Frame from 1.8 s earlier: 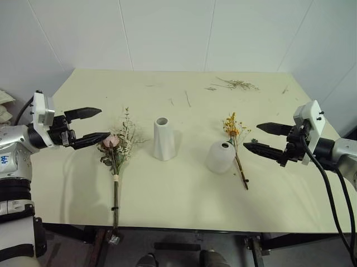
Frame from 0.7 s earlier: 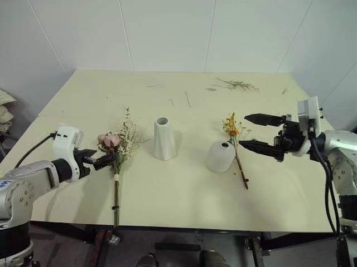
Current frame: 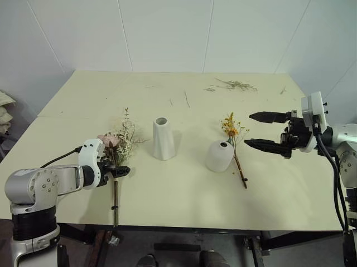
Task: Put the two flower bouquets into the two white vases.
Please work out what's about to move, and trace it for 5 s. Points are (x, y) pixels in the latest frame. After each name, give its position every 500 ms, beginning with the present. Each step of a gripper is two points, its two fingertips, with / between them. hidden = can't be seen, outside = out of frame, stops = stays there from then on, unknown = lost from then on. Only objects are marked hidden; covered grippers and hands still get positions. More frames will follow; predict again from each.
pink rose bouquet: (116, 157) (116, 156) (117, 154) (108, 94) (101, 36) (120, 36) (139, 36) (151, 46) (158, 62) (161, 77) (163, 89)
left gripper: (119, 166)/(130, 170) (117, 170)/(125, 173) (115, 172)/(121, 174) (113, 119)/(119, 121) (115, 66)/(122, 67) (134, 63)/(140, 65) (153, 60)/(157, 63) (161, 69)/(166, 74) (162, 87)/(169, 93) (144, 94)/(153, 108) (124, 103)/(131, 124)
right gripper: (249, 116)/(244, 141) (245, 117)/(240, 141) (243, 116)/(238, 141) (247, 117)/(240, 142) (251, 118)/(242, 143) (256, 121)/(245, 146) (260, 124)/(248, 149) (261, 126)/(248, 150) (261, 126)/(248, 150) (261, 131)/(247, 153) (261, 137)/(247, 157)

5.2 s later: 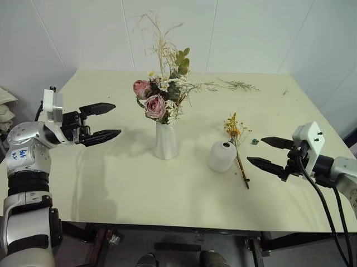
pink rose bouquet: (165, 93) (165, 93) (165, 93) (165, 93) (160, 93) (157, 93) stops
yellow dried flower bouquet: (235, 143) (235, 143) (235, 143) (242, 141) (269, 69) (258, 52) (247, 56) (241, 62) (236, 68) (229, 69) (229, 67)
left gripper: (116, 106)/(122, 131) (120, 125)/(118, 154) (123, 136)/(119, 167) (124, 136)/(119, 167) (131, 132)/(126, 163) (138, 140)/(132, 171) (138, 144)/(134, 174) (134, 142)/(133, 171) stops
right gripper: (261, 140)/(247, 158) (257, 153)/(243, 167) (245, 154)/(233, 165) (245, 156)/(242, 159) (265, 100)/(262, 103) (245, 91)/(242, 93) (234, 97)/(230, 99) (230, 104)/(226, 106) (226, 110)/(222, 112) (222, 111)/(217, 113) (220, 109)/(216, 111)

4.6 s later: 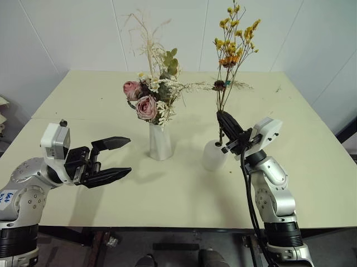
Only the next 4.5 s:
yellow dried flower bouquet: (228, 69) (229, 67) (235, 80) (230, 81) (224, 83) (227, 83) (228, 88) (231, 103) (234, 111) (235, 111)
left gripper: (131, 140)/(132, 169) (132, 141)/(132, 169) (132, 140)/(132, 169) (131, 131)/(131, 163) (132, 130)/(132, 161) (133, 128)/(133, 160) (135, 129)/(134, 160) (136, 128)/(135, 160) (123, 126)/(124, 154) (103, 125)/(106, 149)
right gripper: (221, 111)/(216, 113) (220, 108)/(216, 110) (225, 116)/(221, 118) (223, 118)/(219, 120) (220, 120)/(215, 122) (220, 119)/(216, 121) (222, 123)/(218, 125) (228, 128)/(217, 135) (251, 130)/(234, 149) (276, 136)/(264, 159)

